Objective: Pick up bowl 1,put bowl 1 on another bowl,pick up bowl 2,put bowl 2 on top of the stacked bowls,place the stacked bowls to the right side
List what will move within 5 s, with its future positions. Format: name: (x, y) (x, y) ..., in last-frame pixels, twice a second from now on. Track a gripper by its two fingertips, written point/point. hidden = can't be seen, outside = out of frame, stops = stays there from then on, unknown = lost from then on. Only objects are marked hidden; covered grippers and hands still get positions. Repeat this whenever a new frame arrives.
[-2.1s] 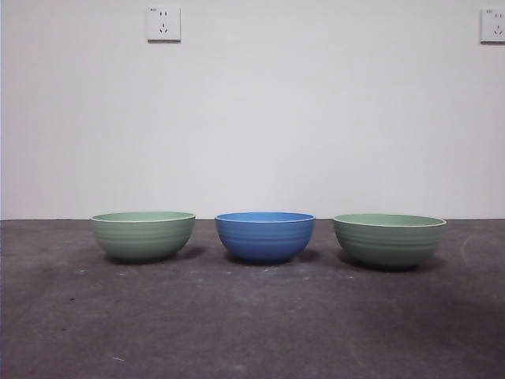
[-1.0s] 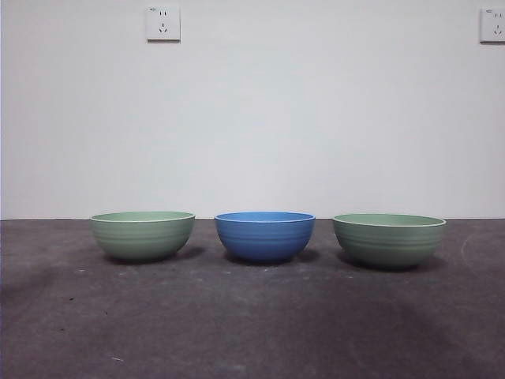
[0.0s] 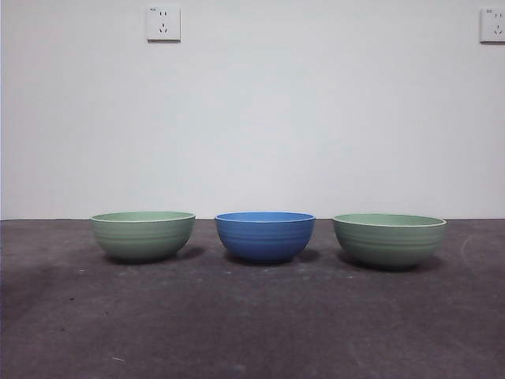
green bowl: (389, 240) (389, 240) (389, 240) (388, 238) (379, 209) (332, 143) (263, 157) (261, 217) (261, 223) stops
left gripper: outside outside outside outside outside outside outside outside (6, 121)/(64, 84) (64, 195)/(123, 181) (82, 230)/(120, 225)
right gripper: outside outside (423, 142)/(496, 170) (414, 222)/(460, 235) (424, 204)/(433, 207) (376, 138)/(384, 140) (303, 152)/(313, 155) (298, 210)/(315, 212) (305, 115)/(337, 120) outside outside

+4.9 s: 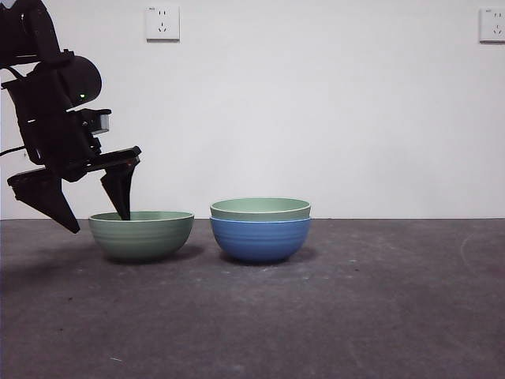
green bowl: (261, 223) (261, 223) (261, 223) (258, 223) (260, 223) (261, 223) (261, 223) (261, 223) (257, 222) (283, 203) (360, 190)
green bowl: (143, 236) (144, 228) (199, 147) (253, 170) (258, 195) (260, 210) (260, 210) (260, 210) (256, 209) (280, 189) (358, 177)
blue bowl: (261, 238) (261, 238) (261, 238) (258, 238) (260, 238) (261, 238) (261, 238) (261, 238) (257, 236) (284, 217) (362, 205)
left gripper: (77, 231)/(127, 224) (96, 224)/(104, 226) (153, 144)/(162, 145) (208, 168)/(219, 170) (212, 185)/(229, 186) (190, 154)/(216, 151) (160, 103)/(191, 94) outside outside outside outside
right gripper: outside outside outside outside outside outside outside (285, 166)/(338, 180) (281, 217)/(314, 230) (315, 194)/(332, 204) (393, 177)/(413, 185)

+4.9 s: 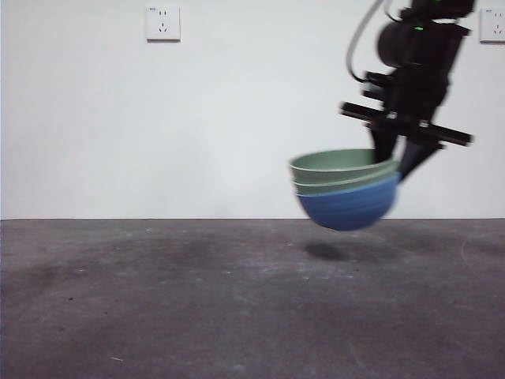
green bowl: (346, 189) (395, 195) (403, 213) (411, 224) (418, 226) (422, 227) stops
green bowl: (343, 175) (392, 181) (401, 199) (409, 210) (417, 212) (422, 213) stops
blue bowl: (348, 203) (398, 209) (406, 227) (413, 239) (418, 242) stops
right gripper: (378, 175)/(398, 183) (429, 182)/(450, 190) (439, 200)/(460, 208) (448, 214)/(469, 222) (449, 223)/(482, 236) (455, 155)/(498, 175) (477, 18)/(503, 36) outside outside outside outside

